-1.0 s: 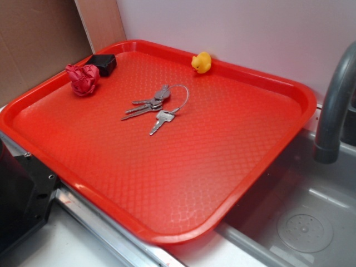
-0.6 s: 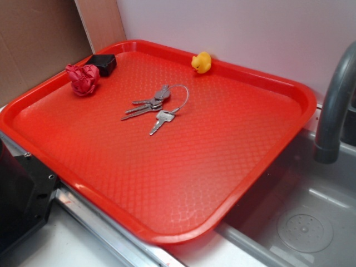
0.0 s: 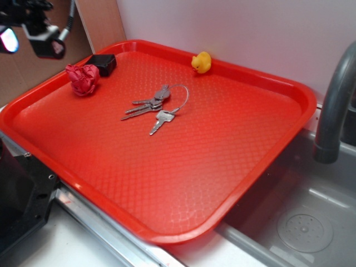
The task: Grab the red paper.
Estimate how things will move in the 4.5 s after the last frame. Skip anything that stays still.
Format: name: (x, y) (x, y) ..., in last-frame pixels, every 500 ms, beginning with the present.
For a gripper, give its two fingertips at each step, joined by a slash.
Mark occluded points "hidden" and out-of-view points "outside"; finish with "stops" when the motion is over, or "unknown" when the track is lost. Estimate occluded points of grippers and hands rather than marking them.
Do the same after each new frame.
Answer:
crumpled red paper: (83, 79) (83, 79) (83, 79) (83, 79) (82, 78) (82, 77) (81, 76) (81, 75) (80, 75) (59, 53)
robot's right gripper: (14, 53)/(51, 57) (44, 78)/(78, 83) (61, 89)/(95, 91) (70, 99)/(104, 101) (67, 90)/(99, 94) (64, 85)/(94, 90) (63, 85)/(90, 90) (68, 87)/(83, 89) (66, 87)/(81, 90) (50, 70)/(64, 74)

